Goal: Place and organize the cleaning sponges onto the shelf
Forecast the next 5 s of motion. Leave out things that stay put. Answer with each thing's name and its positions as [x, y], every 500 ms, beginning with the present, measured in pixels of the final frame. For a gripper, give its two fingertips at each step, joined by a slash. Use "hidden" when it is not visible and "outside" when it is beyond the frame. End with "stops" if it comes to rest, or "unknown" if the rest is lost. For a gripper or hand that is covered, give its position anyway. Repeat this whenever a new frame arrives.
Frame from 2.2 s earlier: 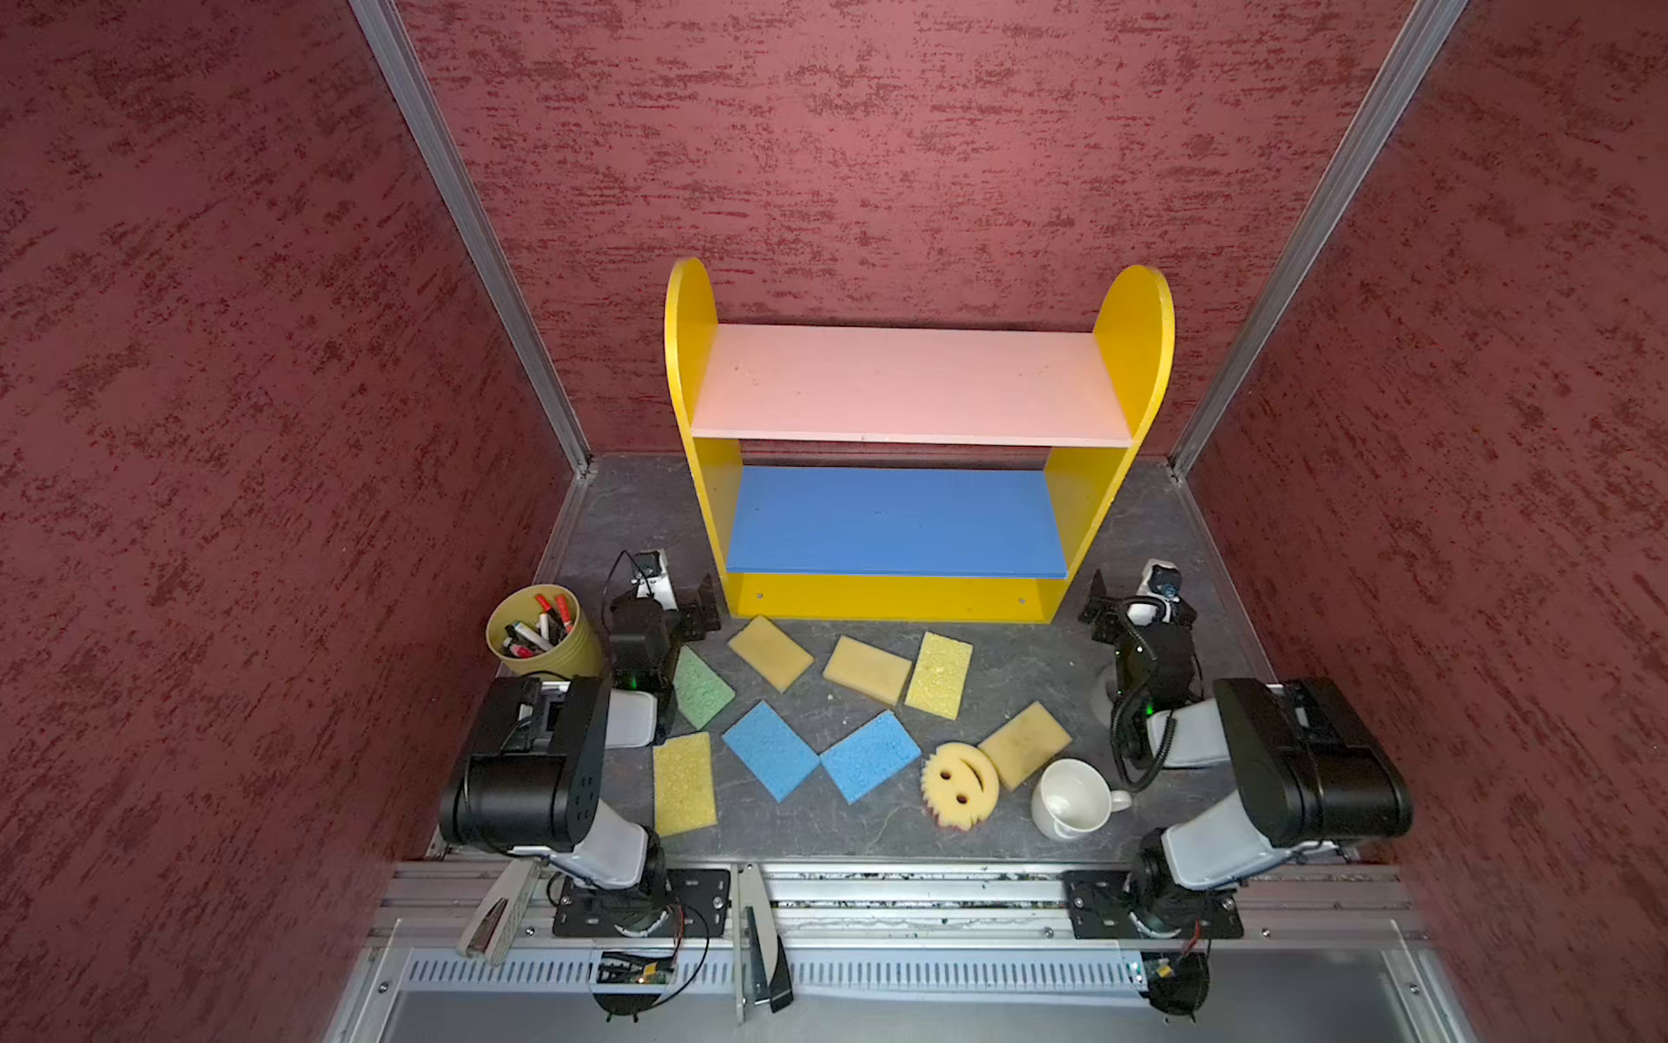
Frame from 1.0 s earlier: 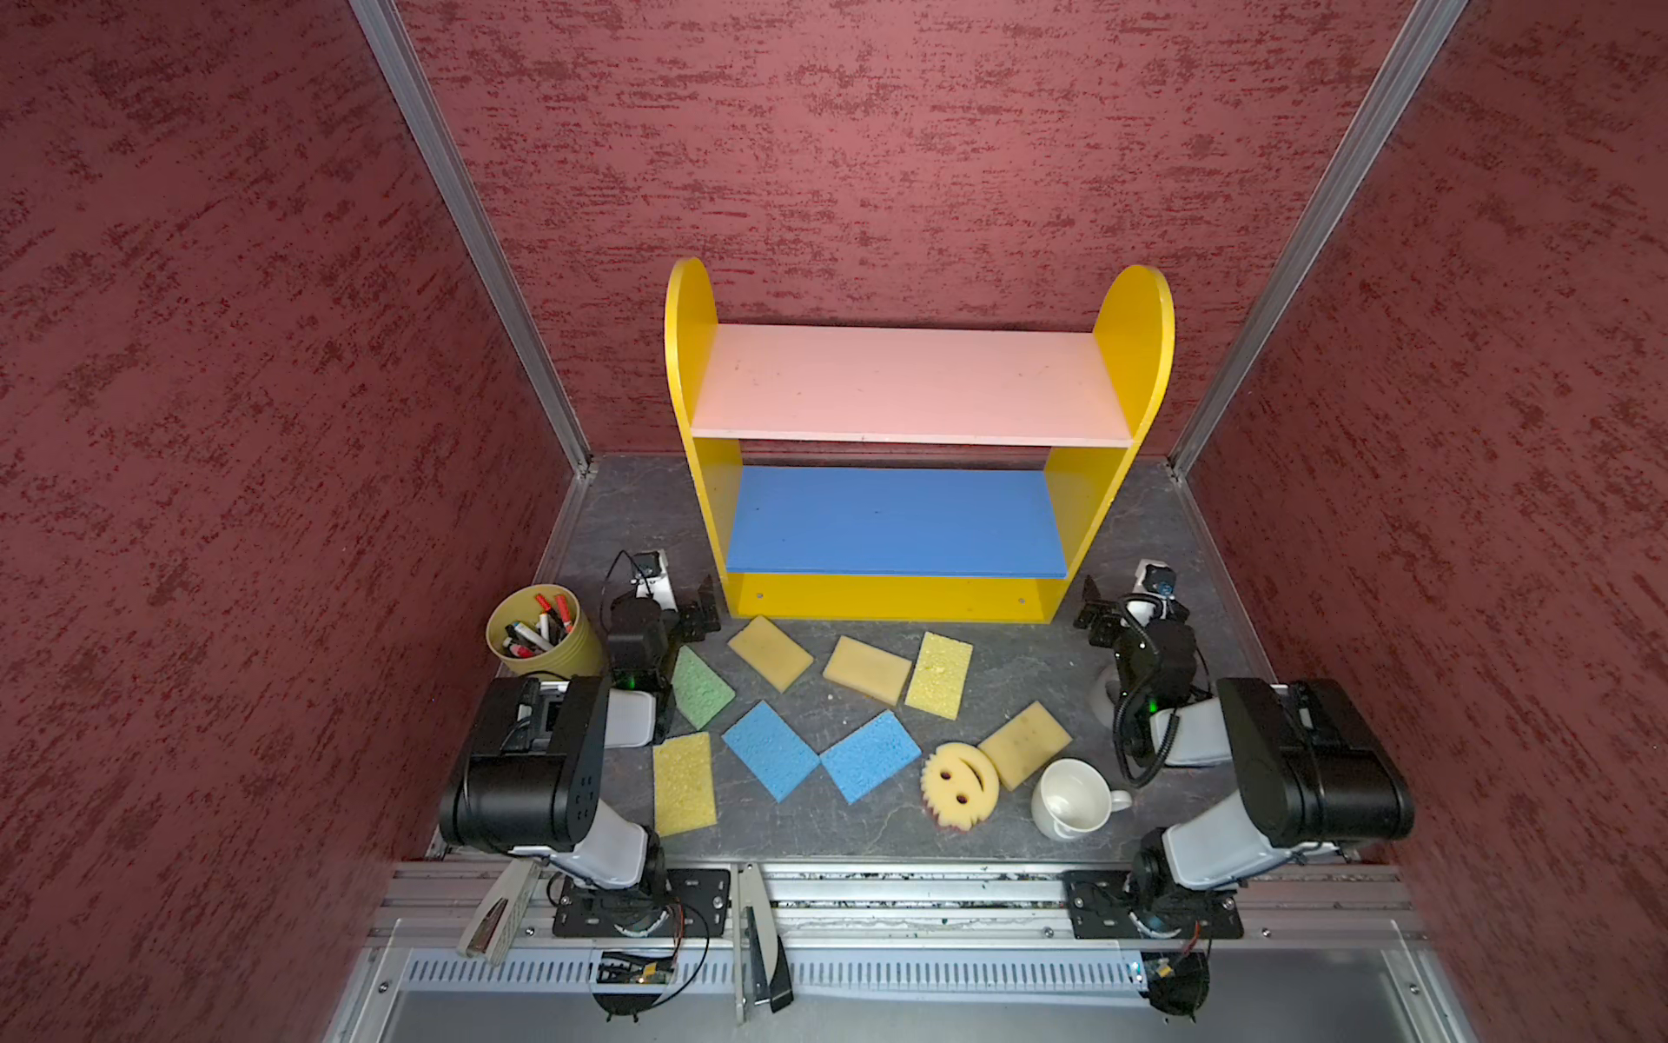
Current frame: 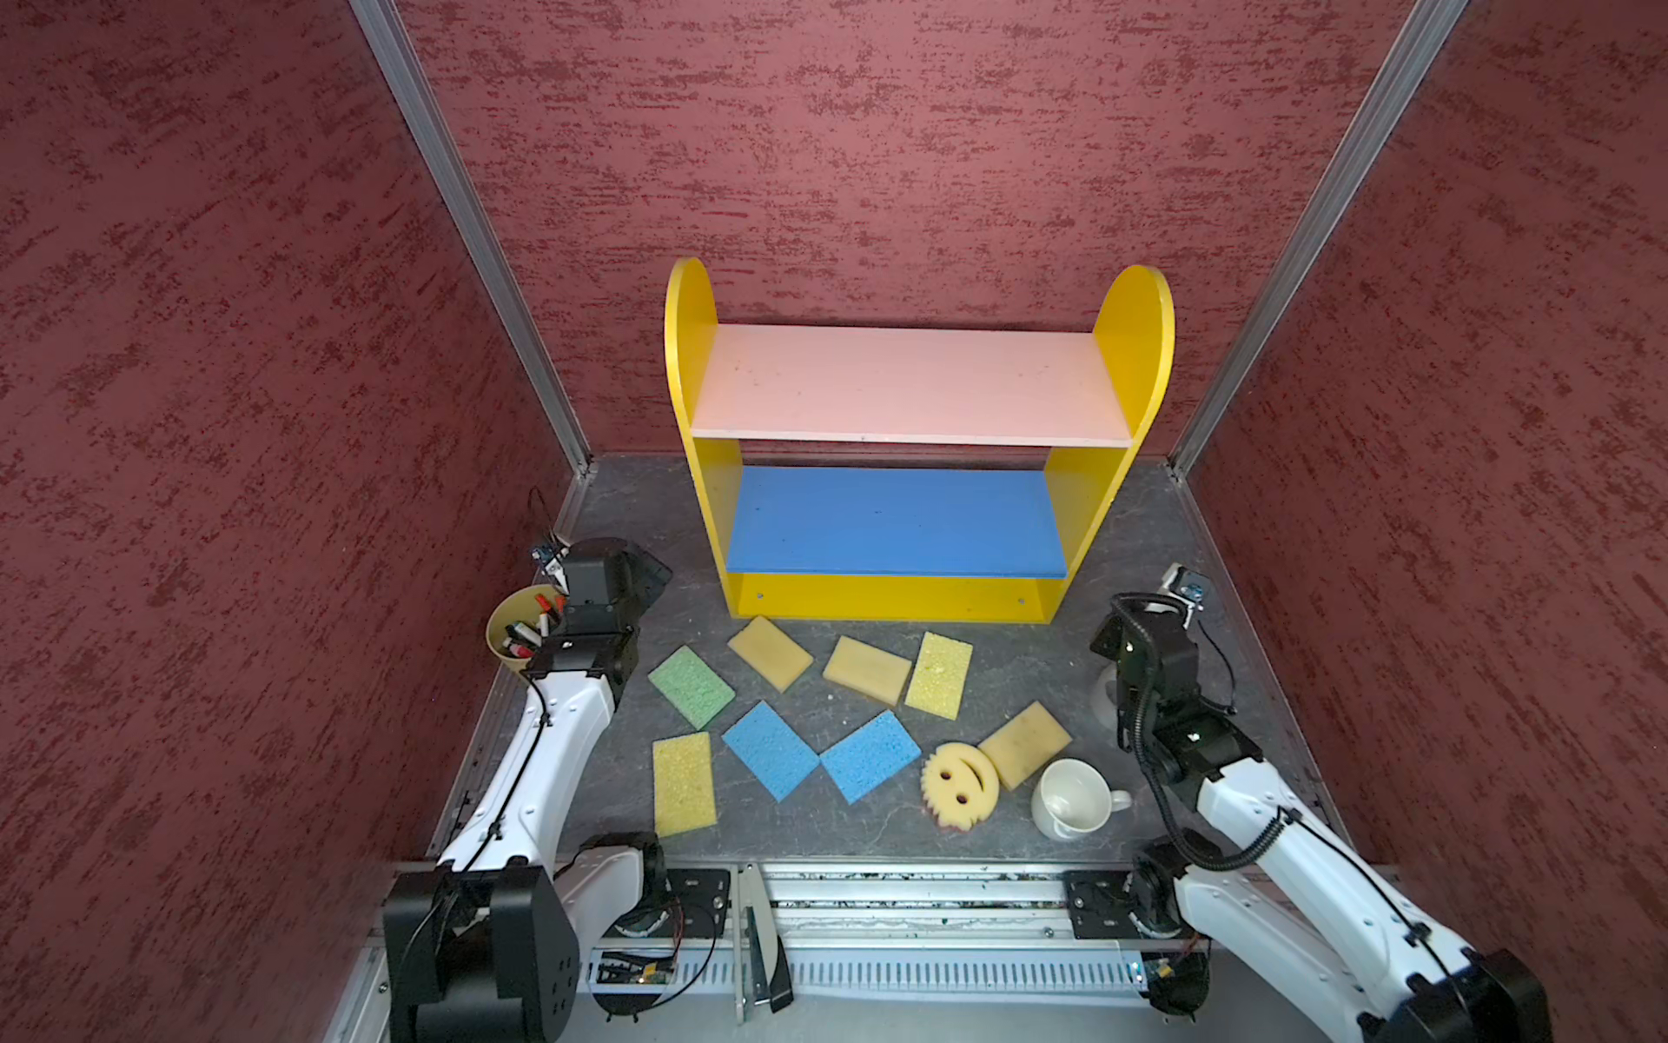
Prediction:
robot's left gripper: [601, 598]/[643, 554] [687, 600]/[688, 599] [701, 607]/[701, 607] [714, 590]/[714, 589] [718, 580]/[718, 580] [721, 575]/[721, 575] [727, 563]/[728, 563] [736, 572]/[736, 572] [731, 594]/[742, 587] [725, 610]/[761, 587] [743, 613]/[780, 592]
robot's right gripper: [1125, 597]/[1142, 605] [1075, 627]/[1075, 627] [1078, 606]/[1078, 606] [1074, 590]/[1074, 590] [1070, 569]/[1070, 569] [1070, 559]/[1070, 559] [1070, 542]/[1070, 542] [1062, 557]/[1062, 557] [980, 637]/[998, 641] [946, 683]/[970, 690] [940, 704]/[968, 715]

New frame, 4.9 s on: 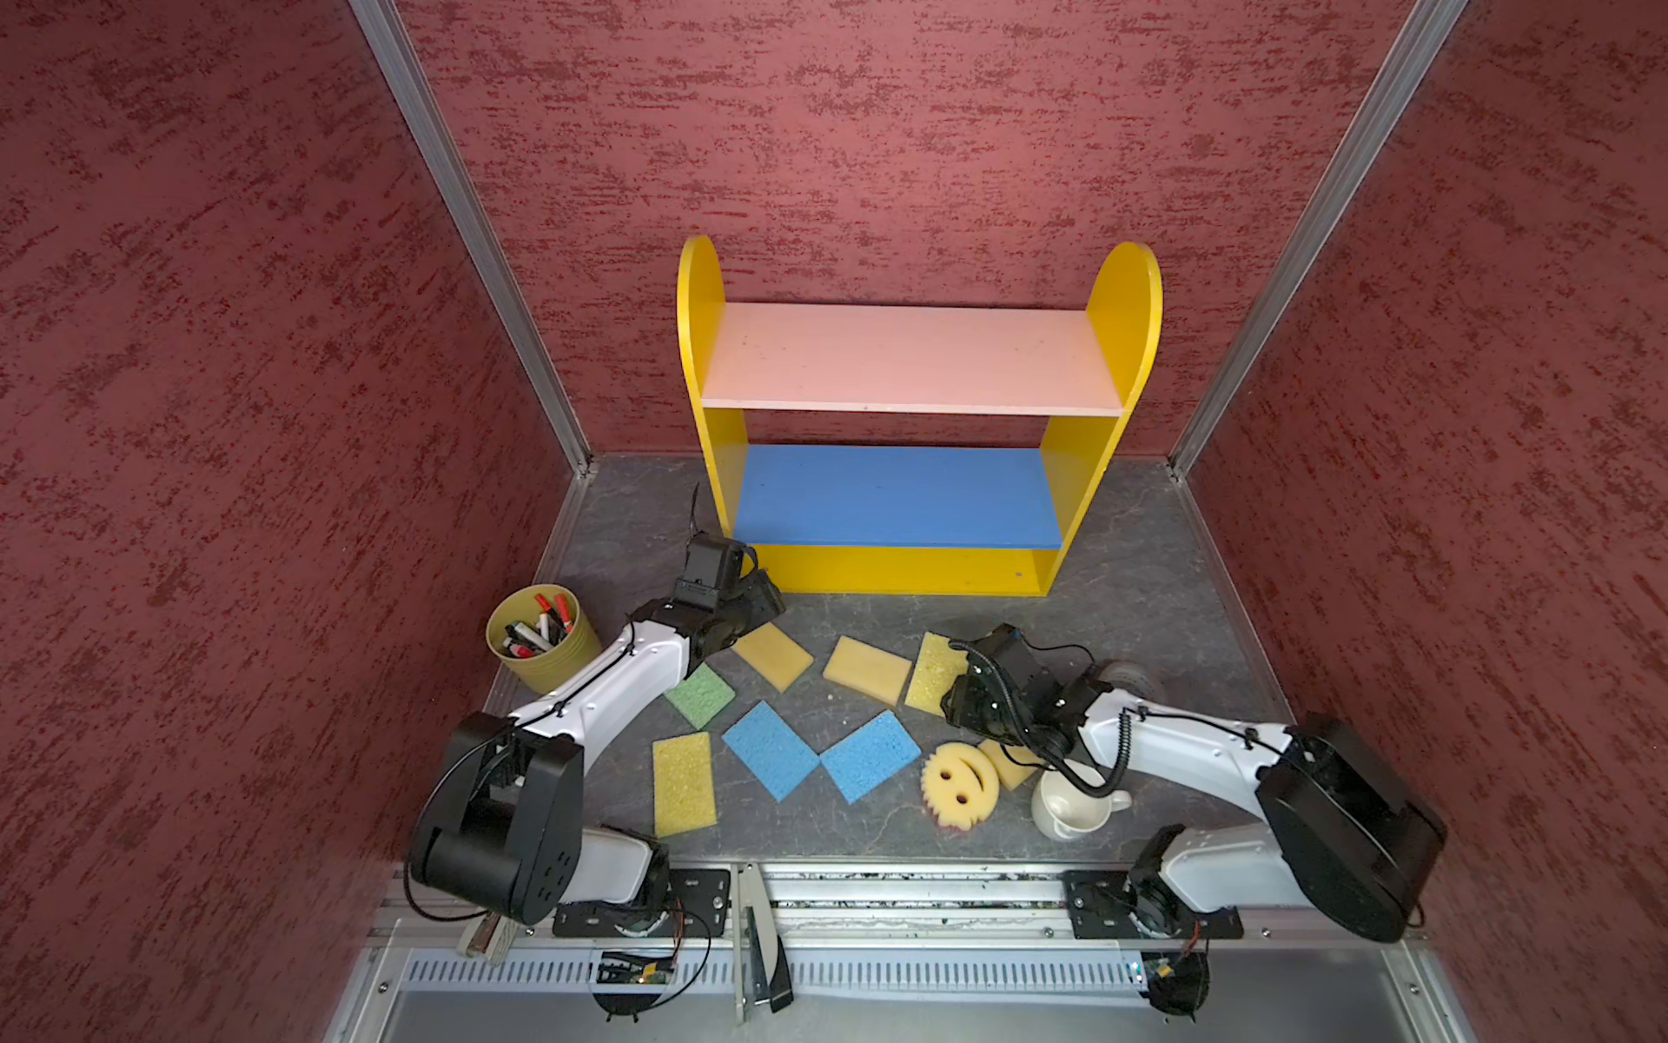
robot's left gripper: [742, 613]/[778, 592] [758, 621]/[791, 604] [755, 632]/[789, 615] [738, 629]/[773, 610] [744, 653]/[782, 636] [759, 678]/[799, 661] [767, 667]/[807, 650] [777, 662]/[818, 645] [765, 653]/[805, 636] [668, 679]/[702, 650] [666, 715]/[691, 692]
robot's right gripper: [942, 704]/[972, 715] [932, 680]/[961, 688] [904, 654]/[934, 650] [863, 703]/[893, 689] [893, 747]/[924, 734] [890, 737]/[921, 727] [920, 708]/[958, 697] [961, 721]/[1002, 715] [950, 689]/[989, 686] [839, 690]/[872, 676] [811, 683]/[843, 668]

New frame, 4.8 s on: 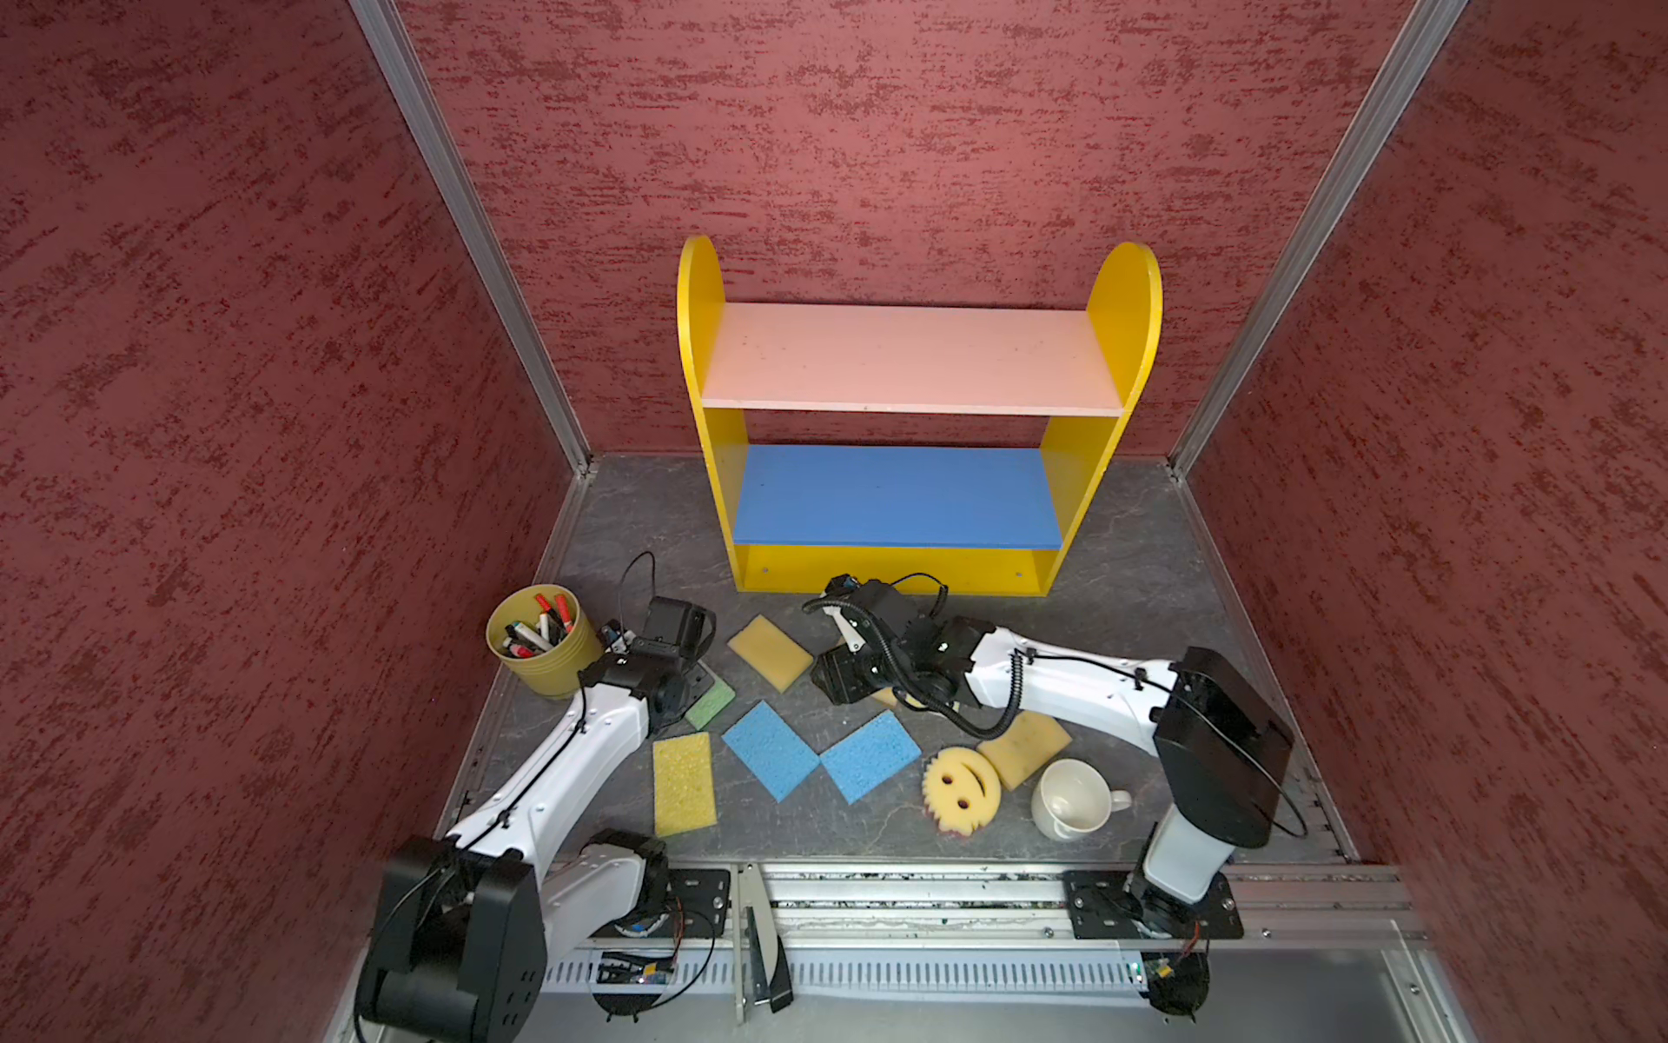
green sponge: [693, 688] [693, 688] [693, 688] [696, 685] [699, 674] [708, 651] [723, 642] [730, 640] [741, 628] [761, 609] [781, 590]
robot's left gripper: [659, 708]/[689, 680] [664, 717]/[689, 692] [679, 709]/[697, 690] [683, 701]/[692, 692] [686, 692]/[686, 691] [687, 666]/[687, 666] [715, 663]/[715, 663] [719, 662]/[720, 661] [681, 666]/[718, 635] [659, 686]/[695, 651] [678, 695]/[712, 662]
robot's right gripper: [811, 680]/[844, 666] [811, 689]/[842, 674] [811, 693]/[842, 677] [795, 687]/[826, 671] [790, 692]/[822, 676] [763, 680]/[798, 665] [746, 650]/[770, 645] [753, 655]/[758, 654] [776, 667]/[777, 667] [793, 626]/[794, 626] [798, 611]/[799, 612]

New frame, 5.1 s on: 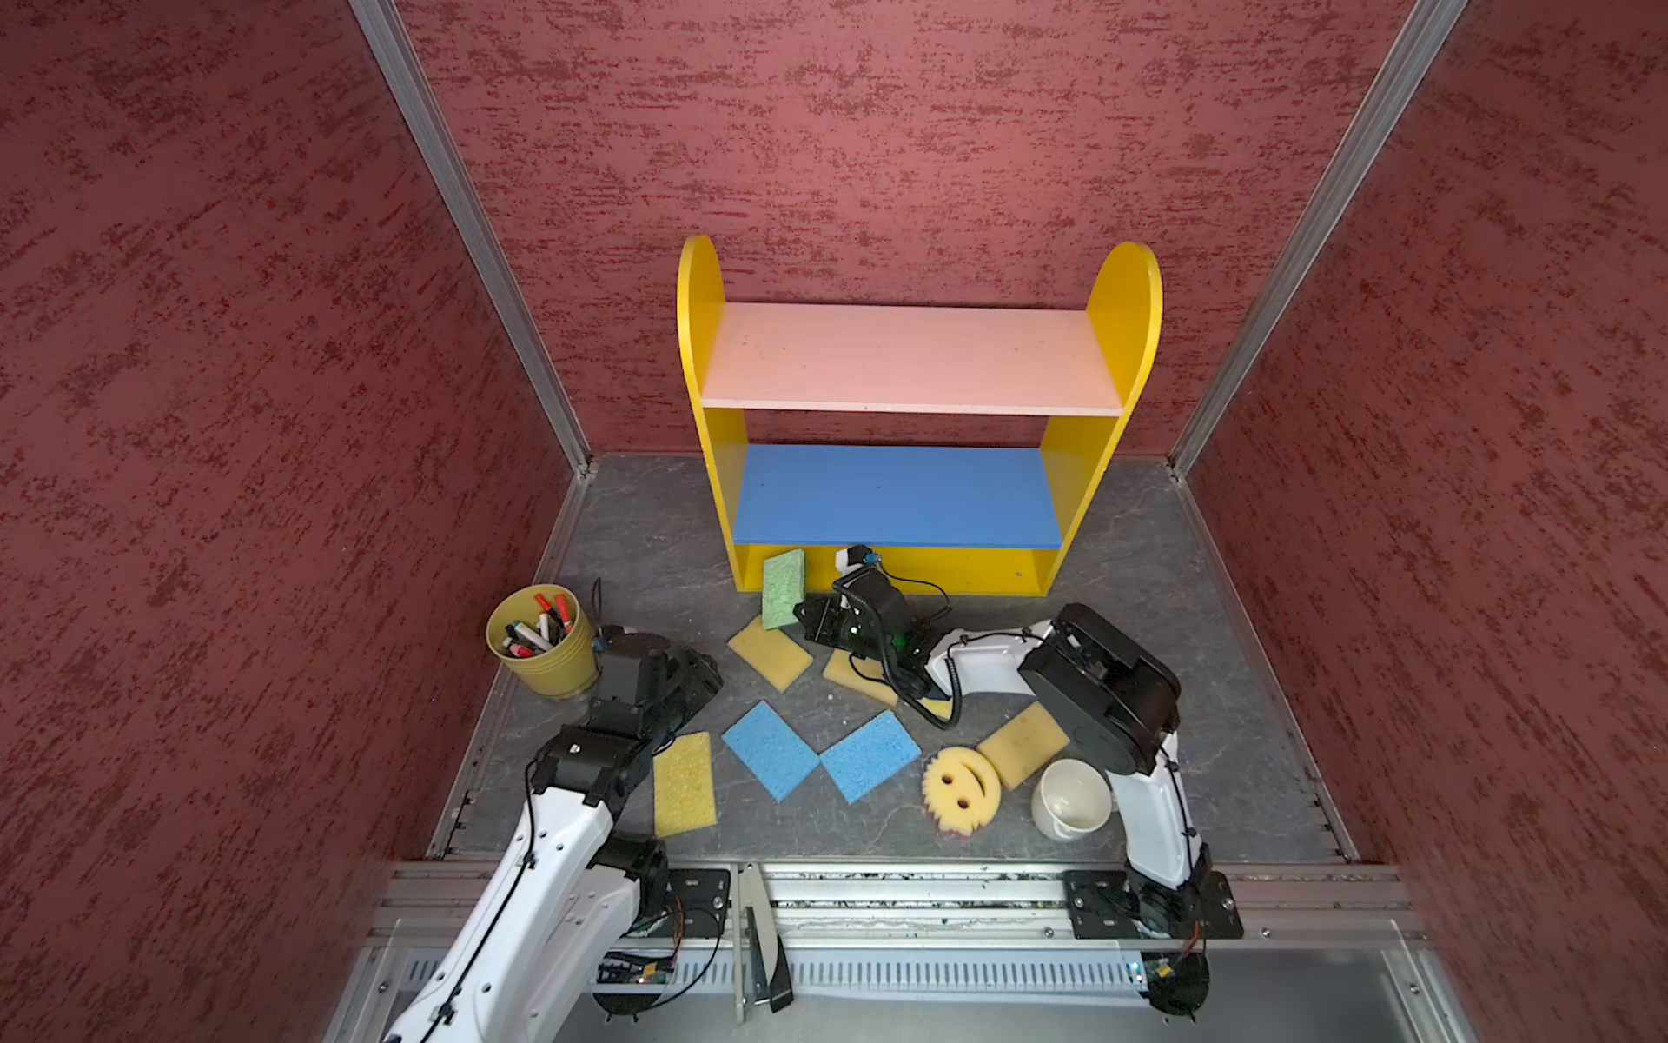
robot's right gripper: [799, 607]/[800, 608] [800, 592]/[802, 593] [808, 593]/[820, 599] [820, 592]/[839, 603] [811, 608]/[811, 608] [799, 616]/[799, 616] [807, 608]/[807, 608] [801, 592]/[801, 592] stops

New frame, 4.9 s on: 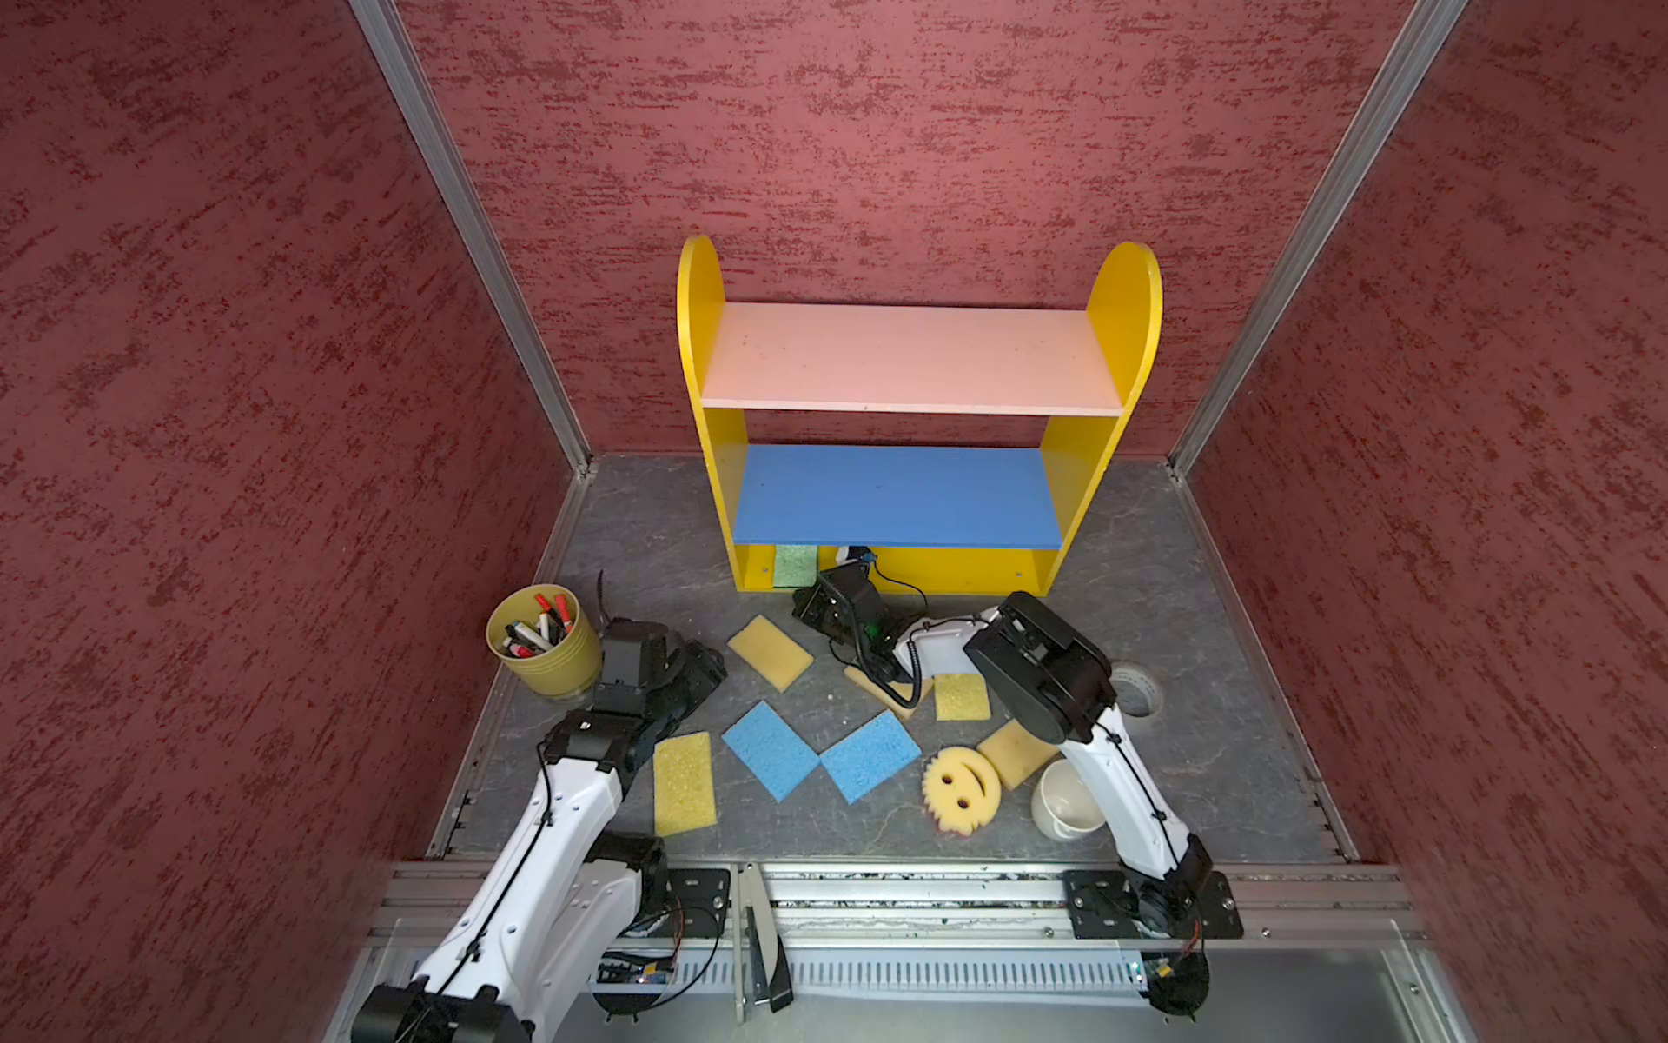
tan sponge: [769, 652] [769, 652] [769, 652] [769, 652] [769, 652] [769, 652] [767, 652] [763, 652] [755, 650] [743, 640] [738, 629]
robot's left gripper: [688, 689]/[720, 656] [688, 690]/[720, 658] [688, 692]/[720, 659] [688, 692]/[720, 659] [688, 692]/[719, 659] [689, 694]/[720, 662] [704, 690]/[731, 661] [728, 693]/[752, 668] [740, 684]/[761, 664] [730, 654]/[736, 648] [723, 664]/[748, 638]
robot's right gripper: [799, 592]/[799, 592] [805, 590]/[805, 590] [805, 586]/[805, 586] [803, 588]/[803, 588] [811, 598]/[815, 600] [832, 644]/[848, 646] [791, 648]/[817, 644] [785, 661]/[802, 657] [783, 660]/[783, 660] [768, 653]/[768, 653] [768, 640]/[768, 640]

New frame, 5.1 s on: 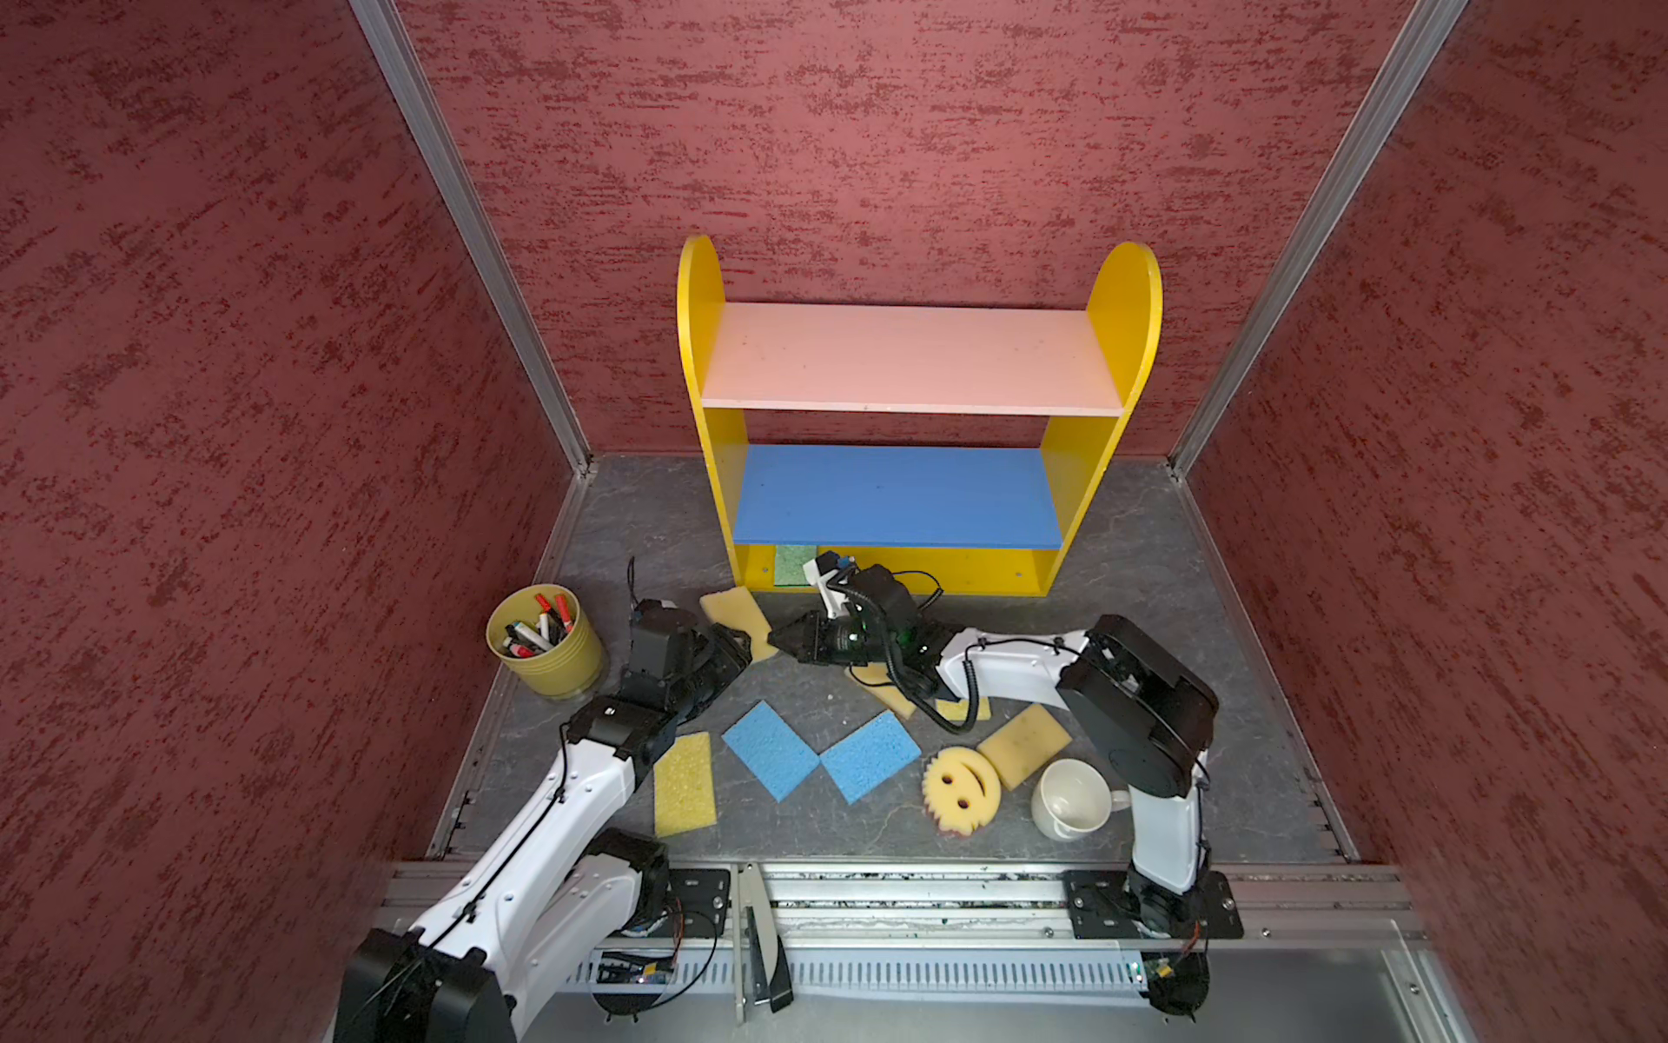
tan sponge: [738, 626] [738, 624] [744, 621] [752, 616] [754, 621] [756, 623] [756, 623] [756, 623] [756, 623] [783, 583] [803, 584]
robot's left gripper: [723, 665]/[748, 638] [734, 638]/[736, 636] [742, 630]/[744, 628] [749, 631]/[751, 629] [752, 636]/[754, 634] [751, 638]/[753, 636] [751, 638]/[753, 636] [754, 637]/[756, 635] [752, 640]/[761, 629] [732, 634]/[760, 599] [726, 644]/[756, 605]
robot's right gripper: [767, 641]/[767, 641] [755, 644]/[765, 646] [794, 650]/[821, 632] [772, 671]/[801, 635] [748, 667]/[768, 633] [749, 659]/[758, 642] [749, 662]/[763, 638] [755, 653]/[765, 635] [758, 649]/[759, 647] [778, 617]/[779, 616] [812, 592]/[813, 591]

